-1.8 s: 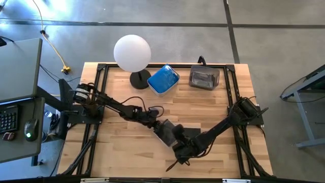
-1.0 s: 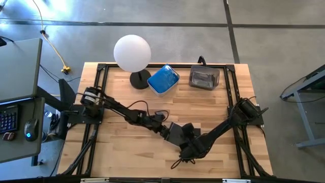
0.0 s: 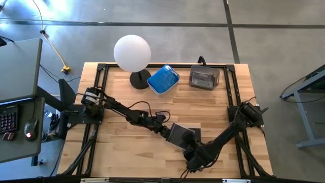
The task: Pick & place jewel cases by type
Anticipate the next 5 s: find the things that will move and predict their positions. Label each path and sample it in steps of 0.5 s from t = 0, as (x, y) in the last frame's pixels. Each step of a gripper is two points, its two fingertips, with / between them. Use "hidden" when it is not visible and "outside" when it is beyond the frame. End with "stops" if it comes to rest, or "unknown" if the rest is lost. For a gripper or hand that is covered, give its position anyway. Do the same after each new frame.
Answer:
black jewel case: (190, 138) (191, 135) (189, 133) (185, 134) stops
robot's left gripper: (167, 132)/(169, 134) (167, 131)/(169, 133) (168, 131)/(170, 132) (169, 127)/(171, 128) (170, 129)/(172, 130) (173, 132)/(175, 133) (178, 114)/(179, 115) (182, 110)/(181, 112) (182, 114)/(178, 117) (184, 111)/(182, 115) (182, 119)/(180, 123)
robot's right gripper: (190, 142)/(187, 138) (195, 139)/(192, 135) (196, 130)/(193, 127) (190, 132)/(187, 130) (186, 131)/(184, 129) (186, 133)/(186, 133) (186, 133)/(186, 133) (191, 126)/(191, 125) (209, 100)/(209, 99) (212, 82)/(213, 82) (211, 81)/(211, 80)

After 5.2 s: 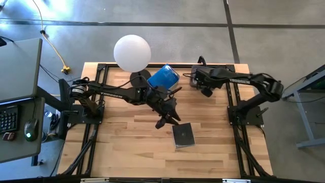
robot's left gripper: (181, 121)/(179, 125) (180, 119)/(179, 123) (180, 119)/(179, 123) (180, 119)/(179, 123) (180, 120)/(179, 123) (178, 120)/(177, 124) (178, 120)/(177, 124) (177, 121)/(176, 124) (173, 129)/(173, 133) (165, 137)/(166, 140) (165, 136)/(166, 139)
robot's right gripper: (214, 81)/(214, 80) (219, 81)/(219, 79) (218, 81)/(219, 79) (207, 85)/(208, 80) (201, 83)/(201, 78) (211, 93)/(211, 88) (205, 88)/(205, 83) (201, 81)/(201, 76) (192, 104)/(192, 100) (198, 130)/(197, 125) (196, 137)/(195, 133)

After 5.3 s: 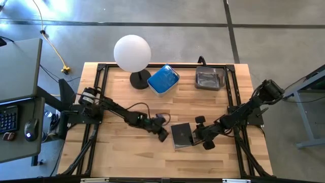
black jewel case: (182, 136) (179, 135) (177, 135) (177, 135) (176, 134) (176, 134) (176, 135) (176, 135) (178, 134) (182, 134) (185, 133)
robot's left gripper: (167, 132)/(169, 134) (175, 133)/(177, 134) (175, 135)/(177, 136) (171, 128)/(173, 131) (156, 131)/(159, 133) (163, 132)/(166, 132) (167, 134)/(170, 134) (169, 131)/(171, 131) (169, 130)/(172, 130) (170, 128)/(173, 129) (182, 122)/(185, 124)
robot's right gripper: (194, 138)/(193, 133) (190, 138)/(188, 134) (190, 137)/(189, 132) (189, 136)/(187, 129) (186, 134)/(185, 126) (186, 134)/(185, 127) (186, 135)/(185, 128) (186, 134)/(185, 127) (186, 134)/(185, 127) (186, 134)/(185, 127) (184, 132)/(183, 124)

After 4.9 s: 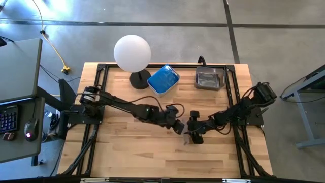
black jewel case: (185, 133) (184, 134) (181, 134) (172, 134) (164, 134) (153, 135) (152, 135) (157, 137) (161, 136) (164, 134) (172, 135)
robot's left gripper: (181, 124)/(183, 126) (182, 124)/(185, 125) (182, 125)/(185, 126) (185, 123)/(188, 125) (184, 121)/(187, 123) (169, 112)/(171, 115) (140, 124)/(144, 125) (141, 127)/(144, 128) (146, 131)/(149, 130) (148, 128)/(151, 128) (160, 130)/(163, 130)
robot's right gripper: (184, 133)/(184, 125) (183, 131)/(183, 124) (184, 131)/(184, 123) (186, 129)/(186, 122) (188, 127)/(188, 119) (187, 131)/(186, 123) (176, 139)/(173, 132) (168, 136)/(165, 130) (169, 132)/(166, 126) (181, 134)/(177, 128) (179, 135)/(175, 130)

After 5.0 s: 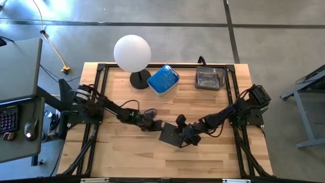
black jewel case: (172, 135) (181, 129) (183, 128) (183, 128) (182, 125) (186, 115) (193, 104) (200, 94) (204, 97) (206, 110) (207, 112)
robot's left gripper: (160, 130)/(163, 130) (160, 127)/(163, 127) (166, 124)/(168, 123) (170, 125)/(173, 125) (174, 122)/(177, 123) (180, 110)/(183, 111) (185, 100)/(188, 101) (188, 93)/(191, 94) (201, 84)/(203, 85) (201, 82)/(203, 83) (190, 103)/(191, 107)
robot's right gripper: (179, 135)/(175, 130) (192, 132)/(188, 127) (196, 129)/(192, 125) (194, 130)/(189, 126) (191, 131)/(187, 127) (194, 120)/(190, 116) (198, 108)/(196, 103) (205, 96)/(203, 91) (219, 82)/(218, 77) (227, 78)/(226, 72) (220, 98)/(220, 91)

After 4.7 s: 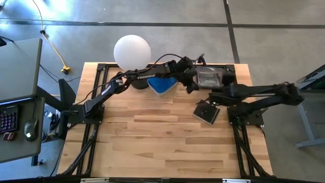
black jewel case: (207, 112) (207, 112) (207, 112) (207, 112) (207, 111) (207, 111) (207, 111) (207, 111) (207, 110) (207, 108) (207, 106)
robot's left gripper: (199, 88)/(200, 90) (193, 114)/(192, 118) (199, 122)/(198, 126) (199, 121)/(197, 125) (198, 116)/(197, 120) (197, 115)/(196, 119) (197, 113)/(196, 116) (196, 112)/(194, 115) (198, 112)/(197, 115) (198, 108)/(197, 111) (199, 106)/(197, 108)
robot's right gripper: (224, 85)/(225, 79) (219, 97)/(220, 90) (219, 102)/(219, 96) (215, 106)/(216, 101) (204, 90)/(208, 85) (208, 101)/(212, 98) (210, 105)/(215, 103) (209, 105)/(213, 103) (208, 107)/(212, 105) (205, 104)/(209, 102) (204, 102)/(208, 99)

